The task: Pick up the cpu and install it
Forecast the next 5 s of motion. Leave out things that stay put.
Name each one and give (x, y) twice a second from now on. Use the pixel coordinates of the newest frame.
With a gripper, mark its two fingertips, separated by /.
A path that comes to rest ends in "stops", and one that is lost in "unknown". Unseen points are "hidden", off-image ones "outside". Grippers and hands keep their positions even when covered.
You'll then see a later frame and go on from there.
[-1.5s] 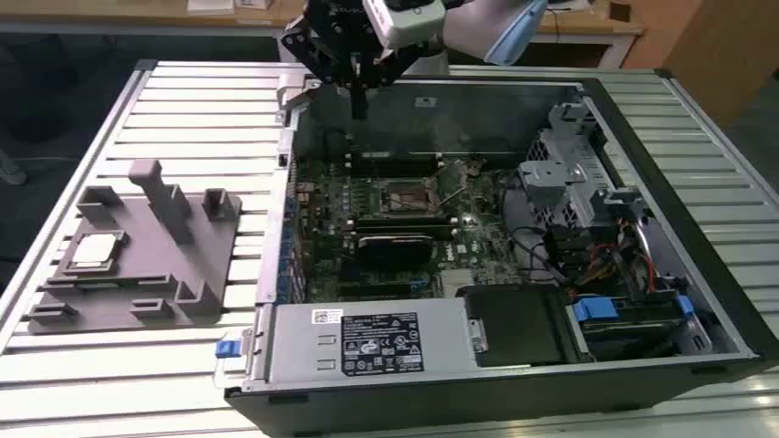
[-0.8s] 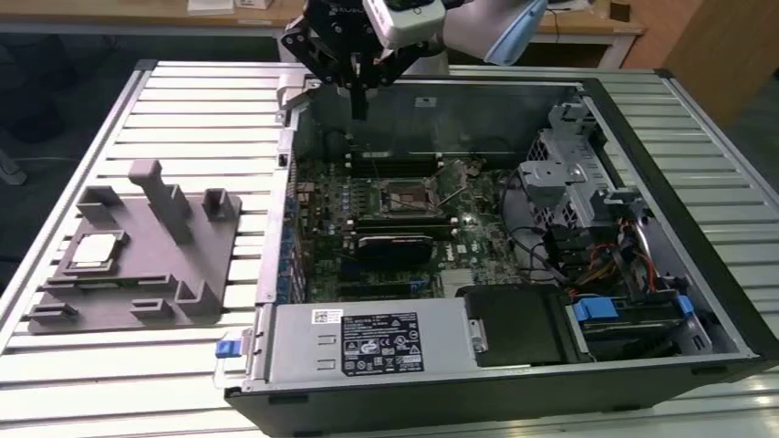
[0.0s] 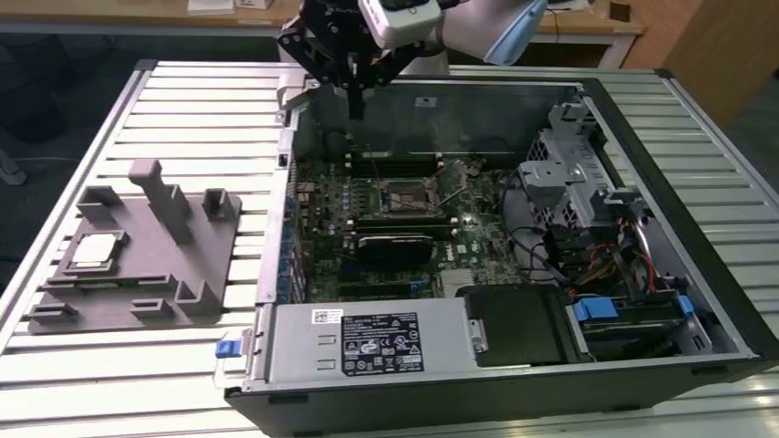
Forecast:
gripper: (358, 119)/(357, 119) (352, 119)/(352, 119) (347, 119)/(347, 119) (342, 119)/(342, 119) (336, 119)/(335, 119) (328, 119)/(327, 119) (319, 119)/(319, 119) (310, 120)/(309, 120) (300, 120)/(299, 120) (290, 120)/(290, 120) (281, 120)/(281, 120)

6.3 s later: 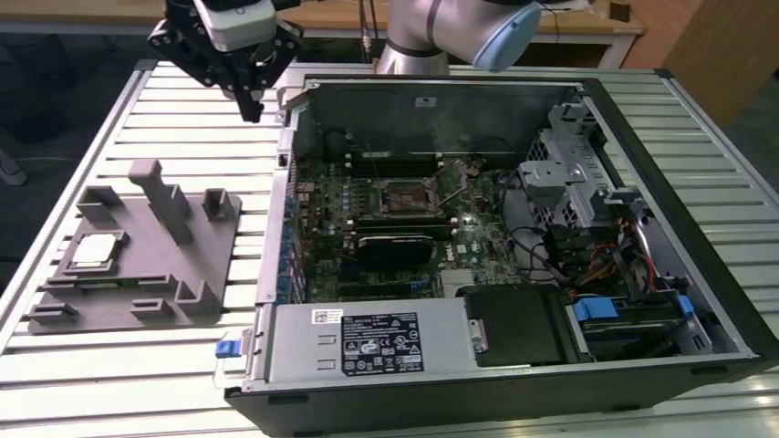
gripper: (257, 122)/(256, 122) (248, 123)/(247, 123) (239, 124)/(239, 124) (231, 125)/(231, 125) (223, 126)/(223, 126) (216, 127)/(215, 127) (208, 128)/(208, 128) (201, 130)/(201, 130) (195, 131)/(194, 131) (188, 132)/(187, 132) (181, 133)/(180, 133)

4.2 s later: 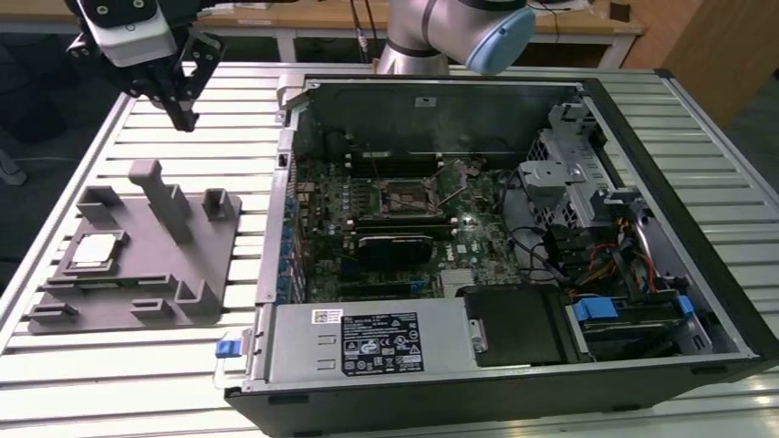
gripper: (192, 131)/(191, 131) (185, 133)/(184, 133) (178, 134)/(177, 134) (171, 135)/(170, 135) (164, 136)/(164, 136) (157, 138)/(157, 138) (151, 139)/(150, 139) (146, 141)/(146, 141) (142, 143)/(141, 143) (139, 145)/(138, 145) (135, 147)/(135, 147)

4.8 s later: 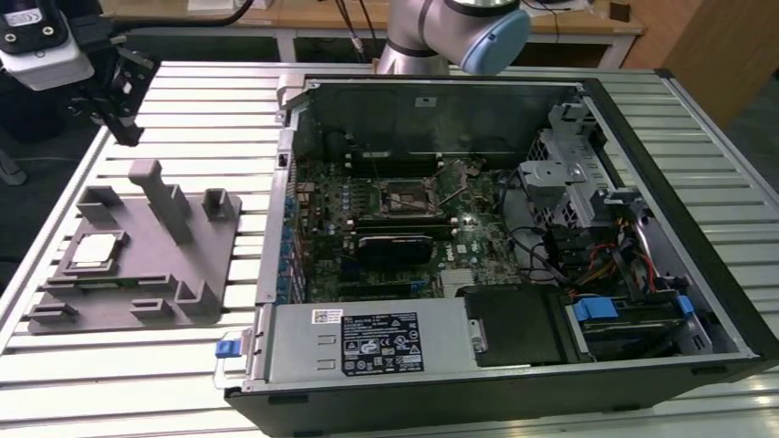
gripper: (137, 146)/(136, 146) (133, 148)/(132, 148) (126, 151)/(126, 151) (119, 154)/(118, 154) (111, 157)/(111, 157) (104, 161)/(104, 161) (99, 164)/(99, 164) (95, 167)/(94, 167) stops

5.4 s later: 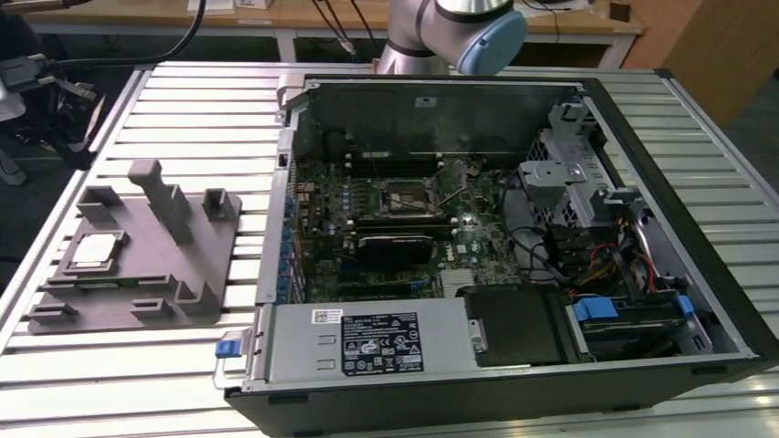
gripper: (90, 170)/(89, 170) (90, 173)/(90, 173) (93, 177)/(92, 177) (94, 183)/(93, 183) (93, 190)/(92, 190) (91, 196)/(91, 196) (89, 202)/(88, 202) (87, 207)/(87, 207) (86, 213)/(85, 213) (84, 220)/(84, 220) (84, 226)/(83, 226)

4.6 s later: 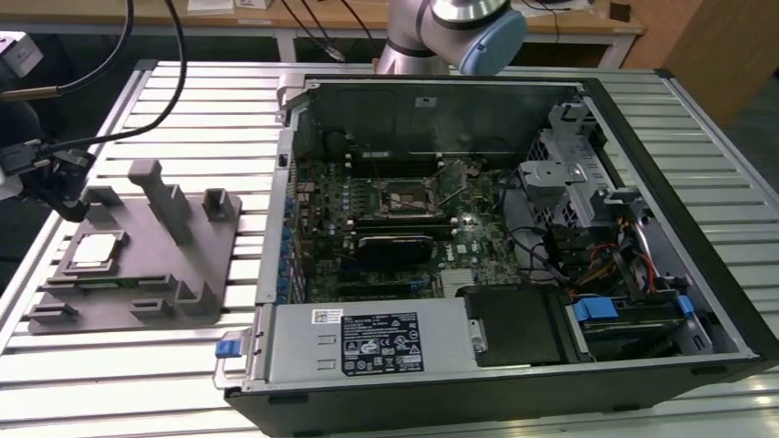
gripper: (84, 221)/(83, 221) (84, 227)/(83, 227) (85, 232)/(85, 232) (86, 237)/(86, 237) (88, 240)/(87, 240) (88, 243)/(88, 243) (90, 246)/(89, 246) (91, 249)/(91, 249) stops

